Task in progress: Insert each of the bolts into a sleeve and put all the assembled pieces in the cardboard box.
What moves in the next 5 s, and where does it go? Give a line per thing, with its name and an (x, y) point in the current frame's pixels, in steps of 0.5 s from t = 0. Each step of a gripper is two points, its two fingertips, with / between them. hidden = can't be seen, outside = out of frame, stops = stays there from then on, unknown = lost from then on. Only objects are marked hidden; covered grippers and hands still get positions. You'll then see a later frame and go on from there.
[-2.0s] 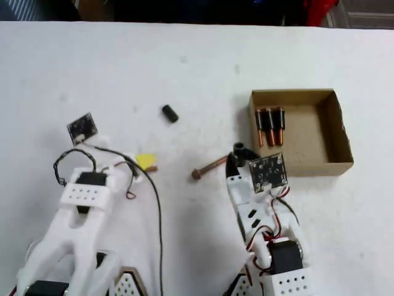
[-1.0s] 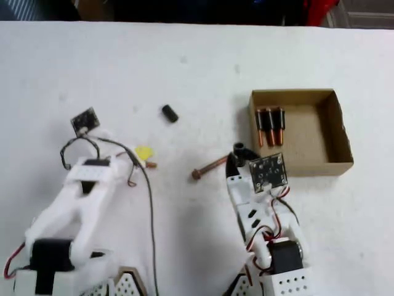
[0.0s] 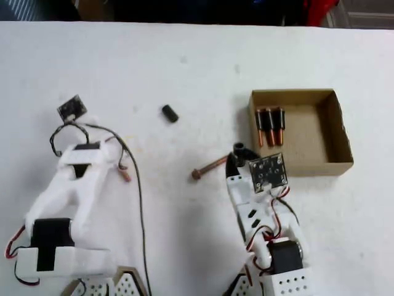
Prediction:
copper bolt: (118, 165) (117, 166) (117, 167) (116, 168) (119, 156) (124, 124) (134, 102) (150, 95) (171, 111) (173, 117) (174, 120)
black sleeve: (239, 154) (239, 154) (239, 154) (239, 154) (234, 156) (217, 160) (197, 161) (182, 159) stops
left gripper: (112, 162)/(120, 157) (112, 163)/(120, 158) (111, 164)/(120, 159) (110, 164)/(118, 159) (114, 150)/(122, 148) (120, 118)/(129, 116) (130, 98)/(140, 97) (145, 95)/(157, 96) (166, 111)/(178, 114) (169, 117)/(180, 119) (170, 120)/(182, 122)
right gripper: (231, 154)/(244, 149) (231, 154)/(244, 149) (231, 154)/(244, 149) (231, 154)/(244, 149) (226, 155)/(239, 150) (209, 161)/(222, 154) (190, 163)/(202, 155) (174, 160)/(187, 151) stops

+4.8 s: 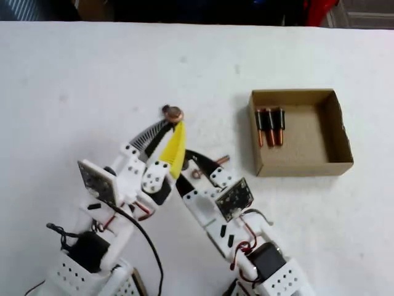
copper bolt: (174, 120) (174, 121) (178, 130) (185, 141) (187, 150) (193, 151) (208, 150) (228, 162) (262, 137) hidden hidden
black sleeve: (183, 159) (185, 156) (186, 154) (188, 154) (187, 154) (193, 153) (208, 150) (227, 160) (261, 134) hidden hidden
left gripper: (169, 120)/(182, 121) (170, 121)/(182, 122) (174, 130)/(186, 131) (177, 134)/(195, 138) (169, 129)/(199, 139) (152, 122)/(183, 128) (115, 137)/(128, 137) (109, 166)/(114, 165) (113, 189)/(121, 189) (119, 197)/(126, 198) (121, 202)/(129, 203)
right gripper: (175, 160)/(188, 150) (179, 156)/(190, 148) (180, 155)/(192, 147) (181, 154)/(194, 147) (181, 154)/(194, 147) (186, 151)/(201, 144) (200, 148)/(215, 143) (219, 158)/(233, 152) (251, 135)/(267, 129) (277, 120)/(291, 117) (287, 116)/(300, 115)

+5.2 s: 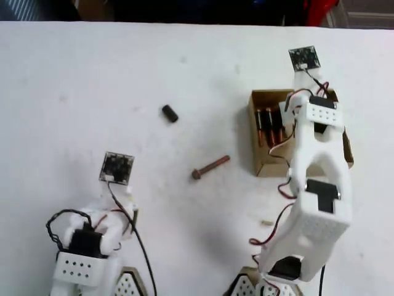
left gripper: (122, 202)/(129, 204) (122, 202)/(129, 204) (122, 202)/(130, 204) (123, 201)/(130, 203) (120, 200)/(127, 201) (111, 194)/(118, 195) stops
right gripper: (286, 118)/(300, 117) (283, 117)/(297, 116) (279, 113)/(296, 111) (261, 104)/(277, 100) (216, 107)/(231, 100) (180, 111)/(194, 102) (168, 114)/(182, 105) (162, 117)/(176, 108) (163, 118)/(177, 110) (169, 117)/(180, 110) (169, 95)/(181, 89)

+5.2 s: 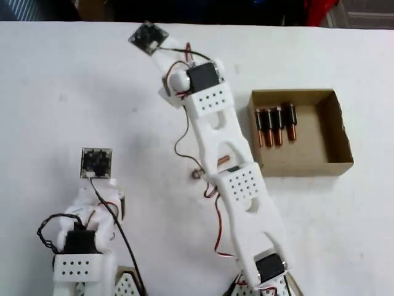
black sleeve: hidden (172, 42) (184, 51) (200, 96) (209, 140) (208, 160) hidden hidden hidden hidden hidden
right gripper: (169, 87)/(181, 80) (167, 53)/(180, 45) (178, 57)/(192, 47) (193, 101)/(207, 91) (203, 145)/(216, 135) (204, 175)/(216, 166) (208, 198)/(219, 189) (209, 206)/(218, 197) (209, 214)/(218, 204) (208, 219)/(216, 208) (204, 217)/(212, 207)

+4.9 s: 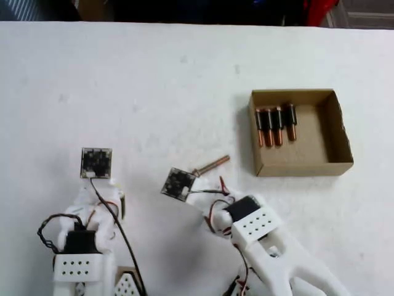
left gripper: (109, 192)/(116, 193) (109, 192)/(116, 193) (109, 192)/(116, 193) (109, 192)/(116, 193) (109, 192)/(116, 193) (109, 192)/(116, 193) (109, 192)/(116, 193) (109, 192)/(116, 193) (109, 192)/(116, 193) (107, 191)/(115, 192) (106, 181)/(114, 182)
right gripper: (204, 218)/(212, 207) (203, 215)/(212, 205) (202, 213)/(211, 202) (203, 213)/(212, 202) (204, 215)/(213, 203) (204, 210)/(213, 199) (208, 195)/(218, 185) (218, 180)/(230, 171) (224, 180)/(237, 171) stops

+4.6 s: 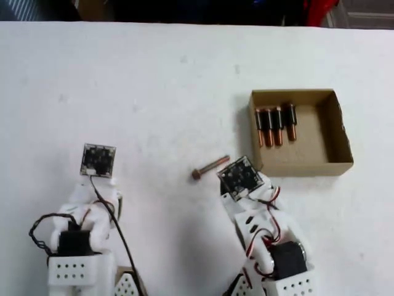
copper bolt: (210, 167) (210, 167) (210, 167) (210, 167) (210, 167) (210, 167) (209, 167) (201, 166) (187, 163) (151, 162) (143, 178)
left gripper: (107, 191)/(114, 192) (106, 178)/(114, 180) (127, 169)/(136, 173) (162, 163)/(171, 170) (197, 157)/(207, 166) (203, 162)/(212, 177) (202, 163)/(209, 175) (195, 164)/(198, 172) (180, 160)/(182, 170) (139, 158)/(140, 166) (128, 174)/(127, 182)
right gripper: (222, 179)/(235, 171) (223, 178)/(236, 170) (227, 175)/(240, 168) (233, 171)/(246, 165) (239, 168)/(252, 162) stops

